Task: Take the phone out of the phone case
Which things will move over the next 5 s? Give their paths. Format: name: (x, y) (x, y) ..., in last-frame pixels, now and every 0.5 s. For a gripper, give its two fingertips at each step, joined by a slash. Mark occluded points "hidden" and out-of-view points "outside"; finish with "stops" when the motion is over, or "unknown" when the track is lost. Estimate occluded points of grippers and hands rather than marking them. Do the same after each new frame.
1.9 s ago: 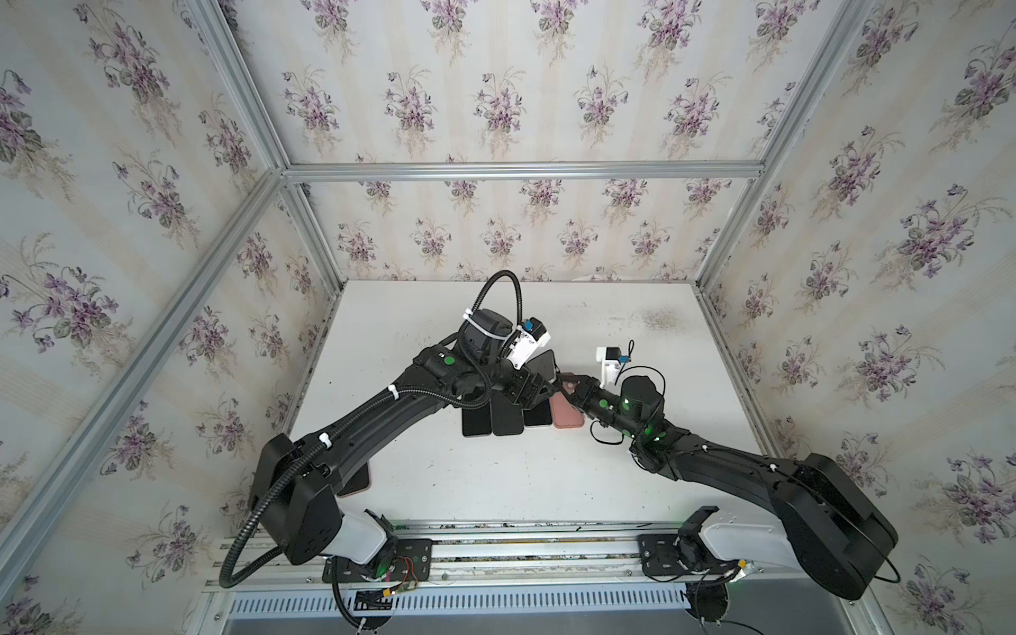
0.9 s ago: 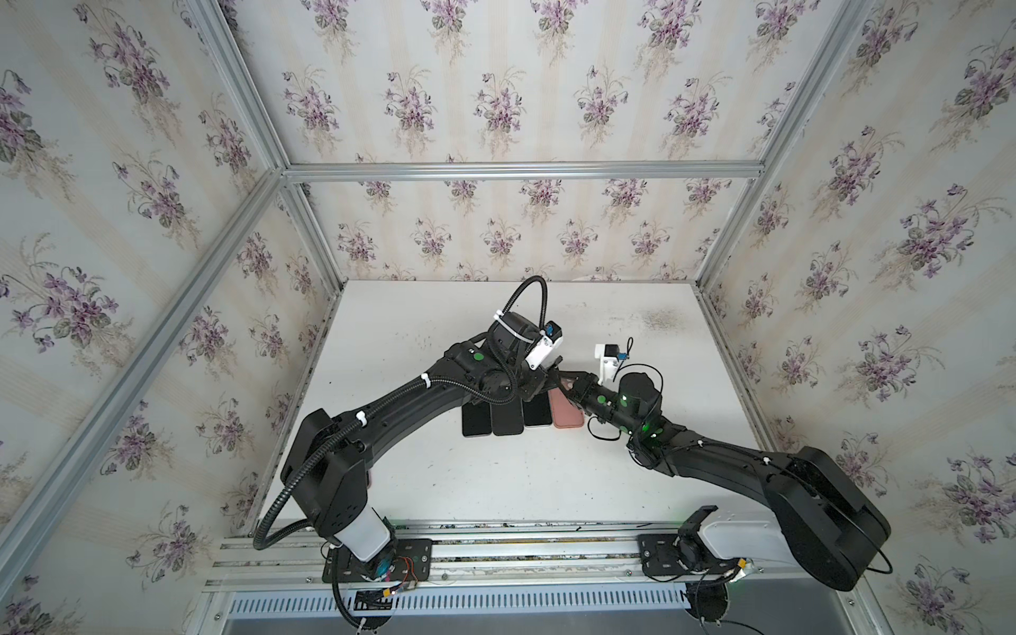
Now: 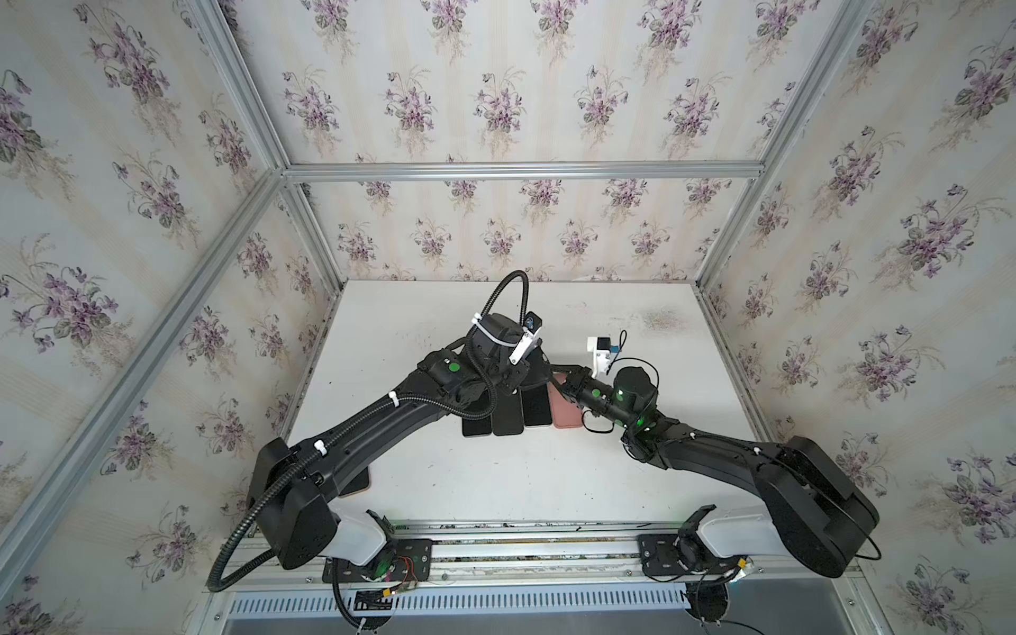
robot's left gripper: (514, 355)/(517, 358) (499, 352)/(502, 354) (484, 351)/(487, 353) (466, 349)/(469, 351) (458, 348)/(460, 350) (462, 350)/(464, 352) (471, 356)/(472, 359) (474, 358)/(476, 360) (475, 358)/(477, 361) (474, 364)/(477, 369) (475, 368)/(483, 379)

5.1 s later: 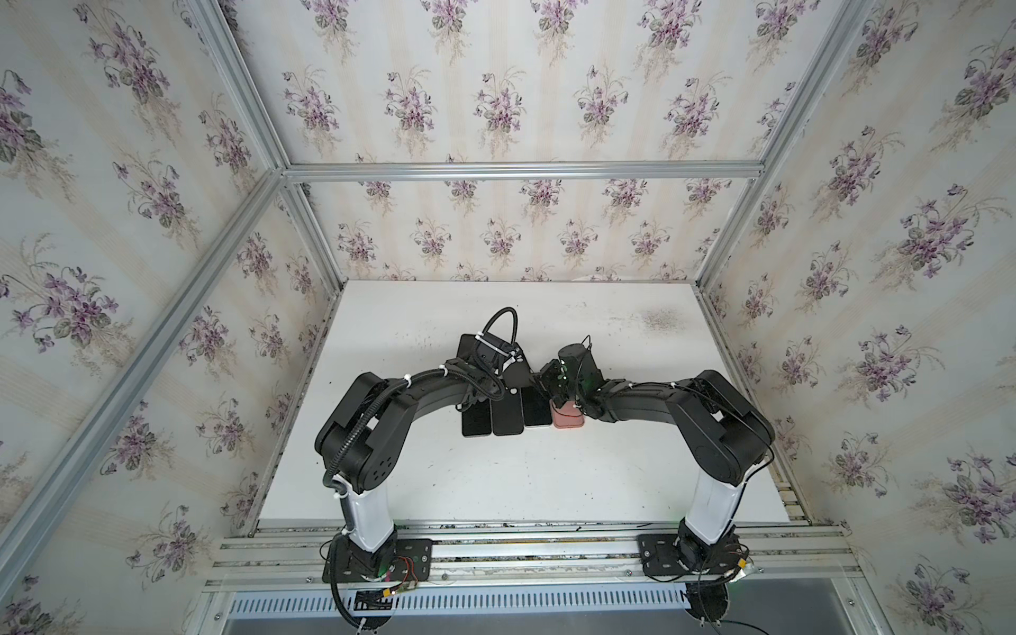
black phone case: (519, 376) (514, 365) (505, 356) stops
robot's left gripper: (475, 366)/(484, 379) (437, 333)/(471, 345) (429, 371)/(455, 354) (443, 371)/(465, 353) (450, 370)/(472, 352) (460, 368)/(482, 352) (456, 363)/(478, 346) (402, 348)/(439, 331) (366, 422)/(402, 395) (349, 475)/(376, 435) (328, 478)/(363, 445)
robot's right gripper: (530, 377)/(531, 379) (527, 370)/(528, 372) (519, 362)/(520, 364) (513, 359)/(520, 367) (507, 355)/(522, 368) (507, 355)/(522, 368) (504, 352)/(521, 366) (509, 333)/(536, 339) (531, 345)/(563, 344) stops

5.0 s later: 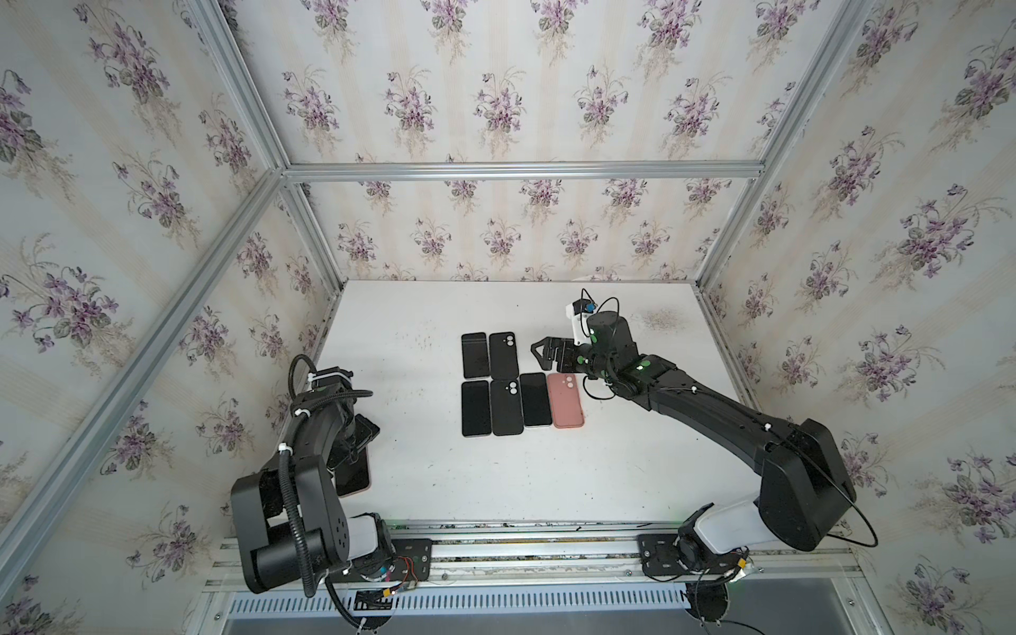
phone in pink case: (352, 462) (352, 462) (360, 455) (359, 454) (369, 450) (400, 398) (434, 343) (466, 312) (482, 299) (490, 293) (509, 290)
robot's left gripper: (328, 478)/(363, 445) (330, 473)/(366, 444) (339, 469)/(372, 440) (349, 460)/(372, 439) (368, 449)/(373, 444) (379, 420)/(382, 417) (441, 325)/(444, 323) (479, 289)/(480, 288) (489, 287)/(491, 286) (494, 283)/(502, 278) (499, 284)/(507, 277)
robot's right gripper: (532, 347)/(563, 349) (533, 343)/(561, 347) (537, 341)/(565, 346) (538, 342)/(564, 348) (538, 344)/(563, 351) (532, 345)/(555, 353) (502, 337)/(514, 344) (499, 321)/(500, 324) (499, 316)/(498, 317) (506, 308)/(505, 308) (529, 303)/(528, 304)

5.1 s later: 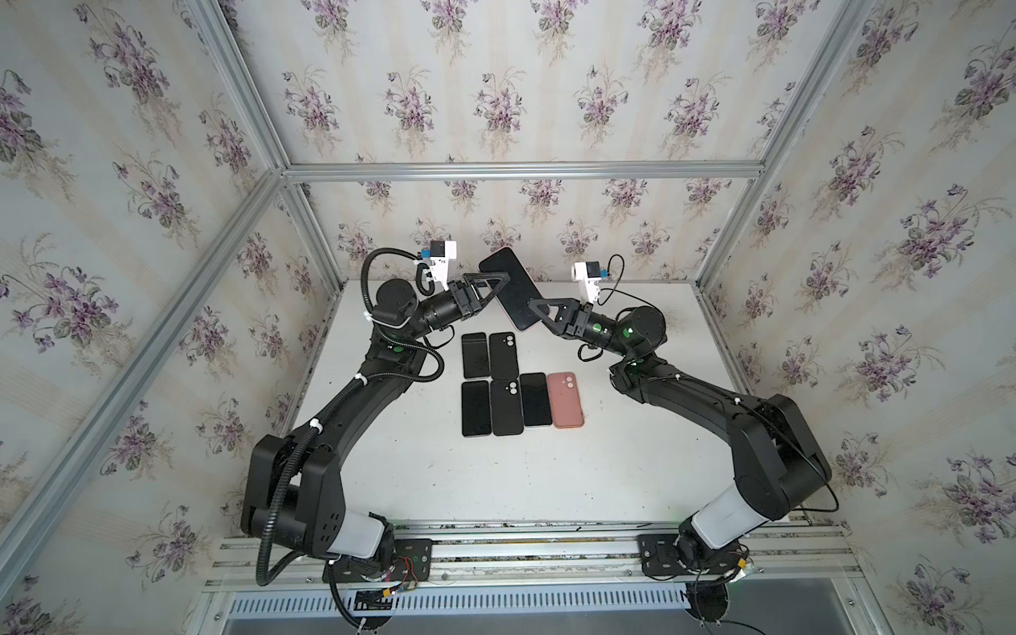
phone in pink case: (513, 289) (513, 297) (503, 271) (506, 241) (513, 247) (513, 248) (515, 248) (521, 249) (527, 249) (522, 267) (516, 284)
robot's left gripper: (501, 284)/(507, 276) (502, 279)/(504, 276) (491, 254)/(491, 252) (488, 228)/(488, 225) (495, 236)/(495, 234) (495, 235)/(494, 233) (493, 233)/(493, 230) (504, 234)/(504, 231) (512, 233)/(511, 230) (509, 237)/(509, 233) (515, 246)/(516, 245)
robot's right gripper: (529, 304)/(528, 304) (528, 310)/(528, 311) (545, 303)/(542, 304) (537, 297)/(536, 296) (533, 285)/(532, 286) (533, 283)/(533, 284) (531, 277)/(531, 277) (533, 286)/(534, 285) (569, 292)/(577, 285) (594, 312)/(619, 297) (579, 327)/(591, 307)

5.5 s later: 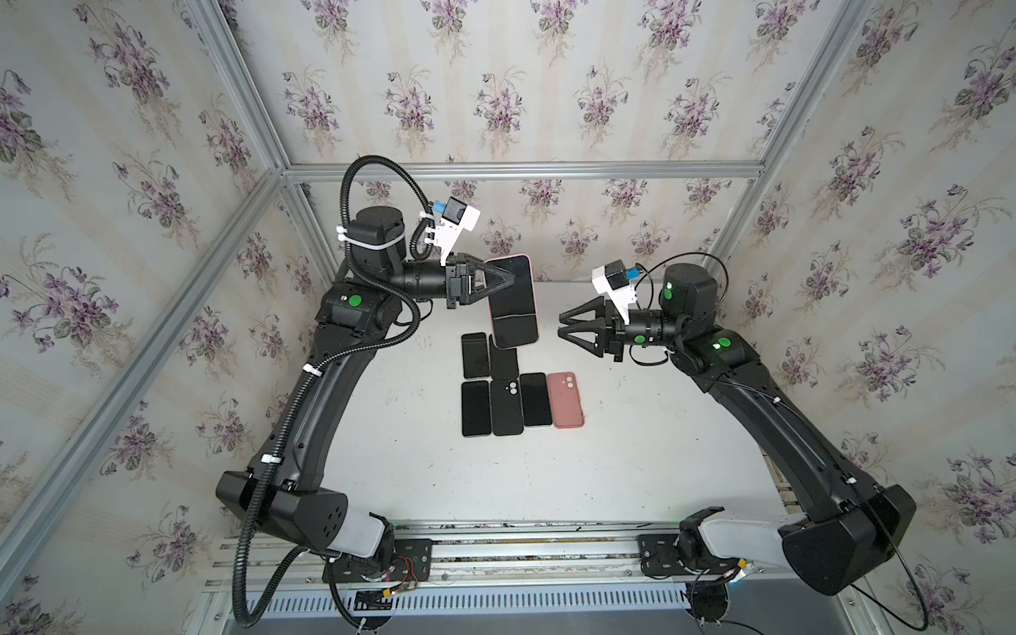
phone in pink case: (511, 302) (513, 302) (516, 302) (518, 301) (526, 290) (526, 263) (521, 248) (522, 252) (522, 254) (527, 256) (530, 257)
robot's left gripper: (512, 276)/(513, 277) (515, 276)/(516, 277) (517, 275)/(518, 277) (522, 276)/(522, 277) (538, 262)/(538, 261) (532, 236)/(532, 233) (522, 220)/(522, 216) (521, 227)/(521, 224) (523, 230)/(523, 227) (527, 231)/(527, 228) (531, 230)/(531, 227)
robot's right gripper: (559, 332)/(561, 318) (544, 341)/(543, 330) (539, 344)/(538, 336) (538, 344)/(537, 341) (535, 337)/(536, 332) (556, 321)/(566, 304) (577, 294)/(585, 291) (540, 302)/(542, 299) (539, 297)/(542, 295) stops

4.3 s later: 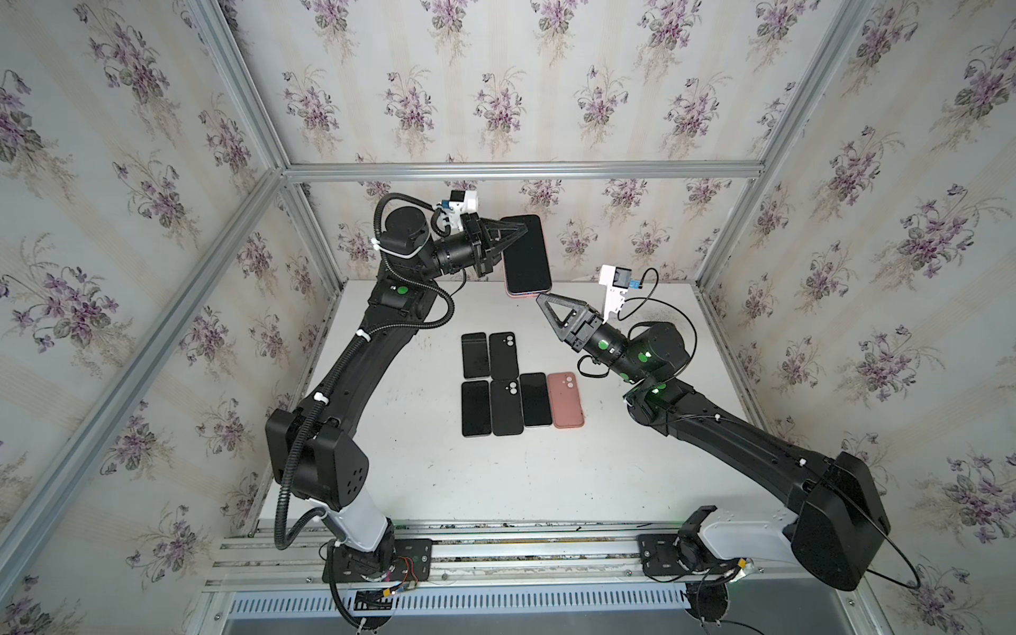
phone in pink case: (525, 256) (529, 256) (532, 260) (538, 286) (555, 320) (562, 340) stops
robot's left gripper: (526, 231)/(526, 228) (531, 229)/(531, 226) (533, 235)/(533, 232) (536, 263)/(537, 259) (542, 301)/(550, 280) (545, 313)/(554, 292) (539, 311)/(555, 297) (555, 336)/(578, 351) (555, 348)/(577, 369) (556, 341)/(576, 361) (565, 349)/(573, 357)
robot's right gripper: (539, 296)/(541, 295) (543, 294)/(544, 293) (544, 297)/(545, 297) (551, 316)/(552, 317) (570, 347)/(571, 348) (577, 361)/(579, 362) stops

